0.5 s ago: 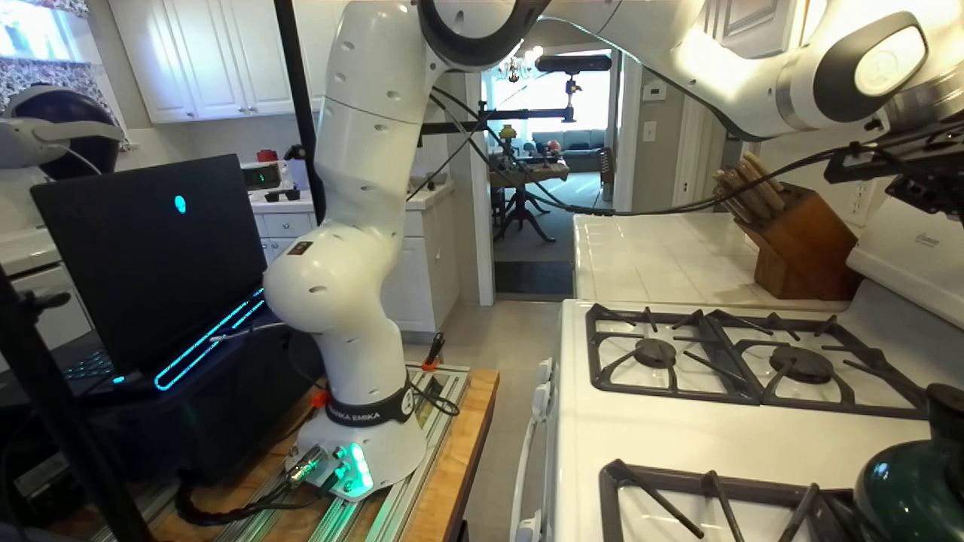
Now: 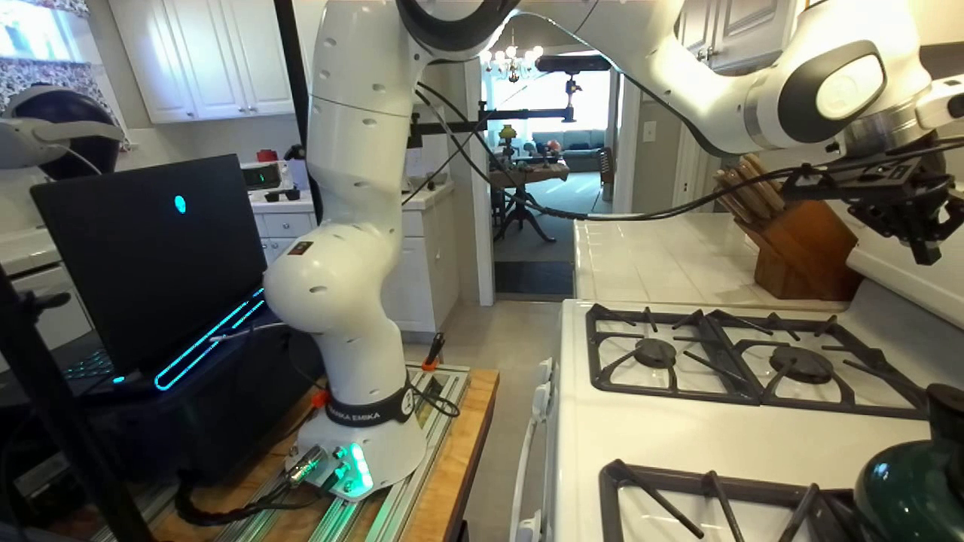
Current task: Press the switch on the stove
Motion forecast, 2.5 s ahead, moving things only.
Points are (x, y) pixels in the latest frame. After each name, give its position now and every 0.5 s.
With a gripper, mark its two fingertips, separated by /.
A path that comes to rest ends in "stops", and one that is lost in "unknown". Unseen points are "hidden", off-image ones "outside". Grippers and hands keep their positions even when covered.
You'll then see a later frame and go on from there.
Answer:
gripper: (933, 260)/(932, 260) (895, 261)/(895, 261) (851, 263)/(851, 262) (807, 266)/(807, 266) (777, 263)/(771, 259) (780, 266)/(760, 254)

